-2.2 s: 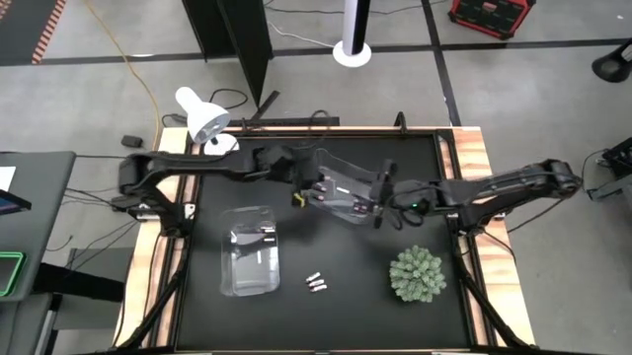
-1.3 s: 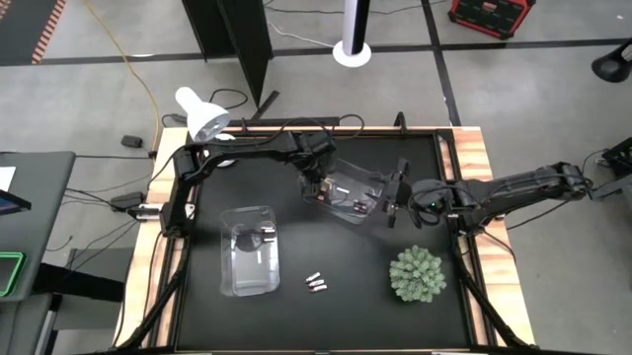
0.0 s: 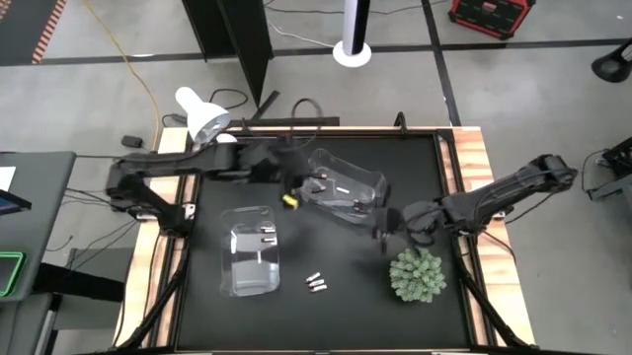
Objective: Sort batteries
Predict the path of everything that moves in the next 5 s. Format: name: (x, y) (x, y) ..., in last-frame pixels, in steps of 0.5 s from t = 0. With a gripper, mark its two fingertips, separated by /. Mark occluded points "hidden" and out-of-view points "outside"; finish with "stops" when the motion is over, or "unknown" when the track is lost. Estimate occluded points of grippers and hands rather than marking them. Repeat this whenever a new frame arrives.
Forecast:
left gripper: (315, 175)/(313, 187) (297, 208)/(296, 216) (283, 230)/(283, 234) (278, 235)/(278, 238) (274, 239)/(274, 242) stops
right gripper: (354, 208)/(353, 225) (330, 244)/(333, 260) (315, 267)/(320, 282) (312, 270)/(317, 283) (309, 272)/(315, 284) (310, 273)/(315, 283) (311, 273)/(315, 282) (311, 274)/(314, 281) (306, 272)/(309, 278) (287, 273)/(290, 279) (275, 275)/(277, 281)

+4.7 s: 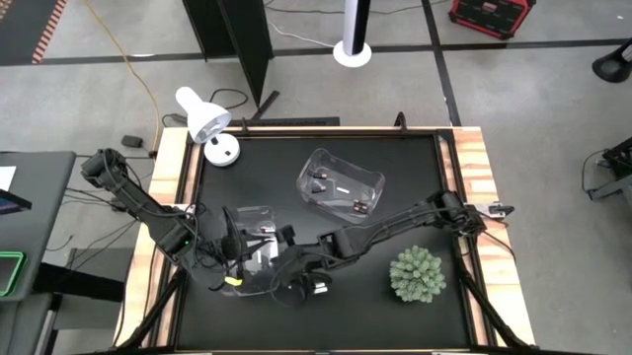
silver battery: hidden hidden hidden (266, 283) (257, 260) (251, 255) stops
right gripper: (276, 274)/(279, 280) (273, 276)/(276, 282) (271, 276)/(275, 283) (269, 275)/(275, 286) (276, 274)/(282, 284) (304, 276)/(309, 287) (313, 279)/(317, 290) (313, 279)/(316, 286) (306, 273)/(309, 278) (300, 263)/(303, 269) (292, 249)/(294, 255)

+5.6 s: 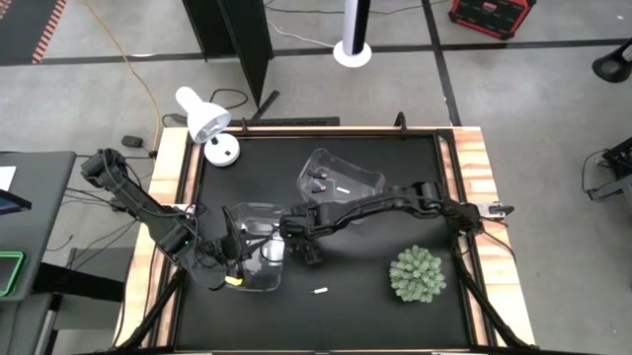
left gripper: (274, 237)/(274, 240) (274, 237)/(274, 240) (274, 237)/(274, 240) (274, 237)/(274, 240) (274, 237)/(274, 240) (274, 237)/(274, 240) (274, 237)/(274, 240) (274, 237)/(274, 240) (272, 237)/(272, 240) (269, 240)/(269, 243) (263, 244)/(263, 247)
right gripper: (282, 233)/(284, 239) (284, 232)/(285, 239) (285, 232)/(287, 239) (285, 231)/(287, 240) (286, 230)/(288, 242) (288, 236)/(290, 248) (286, 249)/(290, 260) (277, 260)/(281, 271) (266, 266)/(271, 277) (262, 271)/(267, 281) (262, 273)/(267, 283)

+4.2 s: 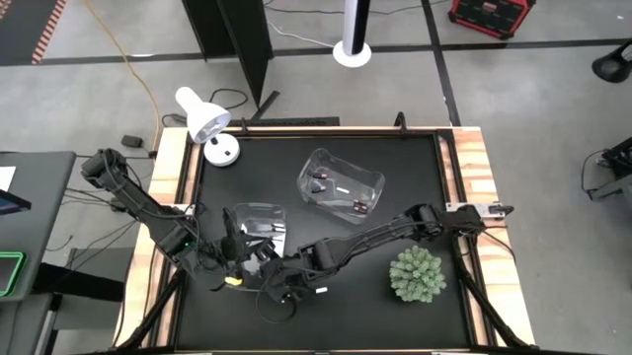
left gripper: (272, 238)/(272, 241) (267, 242)/(267, 245) (260, 245)/(260, 248) (254, 242)/(255, 245) stops
right gripper: (263, 268)/(268, 279) (262, 272)/(267, 282) (262, 273)/(267, 283) (262, 273)/(267, 283) (262, 274)/(267, 283) (264, 275)/(269, 285) (286, 273)/(291, 284) (313, 282)/(317, 293) stops

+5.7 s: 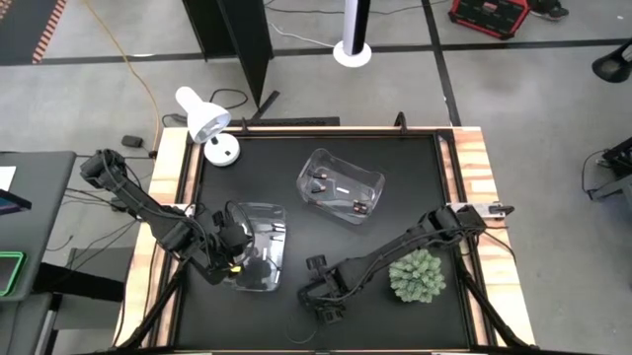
right gripper: (312, 284)/(314, 290) (288, 282)/(291, 288) (267, 263)/(270, 269) (263, 269)/(266, 275) (264, 269)/(267, 276) (261, 266)/(265, 277) (253, 265)/(258, 275) (251, 261)/(256, 272) (248, 257)/(253, 268) (246, 251)/(251, 262) (253, 235)/(257, 247)

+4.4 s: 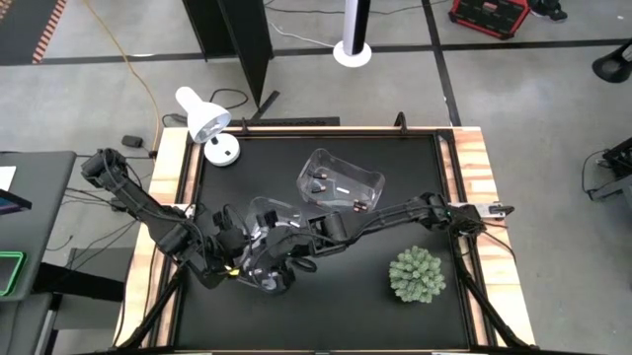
clear container for silver batteries: (269, 244) (269, 244) (269, 244) (269, 244) (268, 244) (268, 244) (268, 244) (269, 244) (271, 244) (274, 243) (281, 238)
clear container for black batteries: (341, 186) (341, 186) (341, 186) (341, 186) (341, 186) (340, 188) (334, 195) (331, 199) (330, 200) (331, 202) (339, 205)
silver battery: (255, 237) (255, 237) (255, 237) (255, 237) (255, 237) (255, 237) (255, 237) (257, 239) (261, 242) (266, 244) (272, 240)
silver battery: hidden hidden (288, 239) (288, 239) (288, 239) (287, 239) (287, 239) (289, 238) (291, 237) (295, 235) (302, 231)
silver battery: (256, 272) (256, 272) (256, 272) (256, 272) (256, 272) (255, 272) (255, 272) (257, 273) (261, 273) (266, 274) (274, 272)
left gripper: (256, 235)/(257, 238) (258, 234)/(259, 238) (258, 234)/(259, 238) (256, 235)/(257, 239) (247, 241)/(249, 245) (238, 247)/(240, 251) (237, 247)/(239, 251) (238, 249)/(240, 253) (240, 251)/(242, 255) (244, 253)/(246, 257) (253, 250)/(255, 254)
right gripper: (246, 253)/(251, 264) (248, 242)/(252, 253) (274, 207)/(275, 220) (336, 179)/(337, 192) (371, 177)/(373, 189) (376, 185)/(378, 192) (373, 195)/(375, 201) (369, 203)/(371, 208) (365, 209)/(367, 214) (361, 216)/(362, 221) (355, 225)/(356, 230)

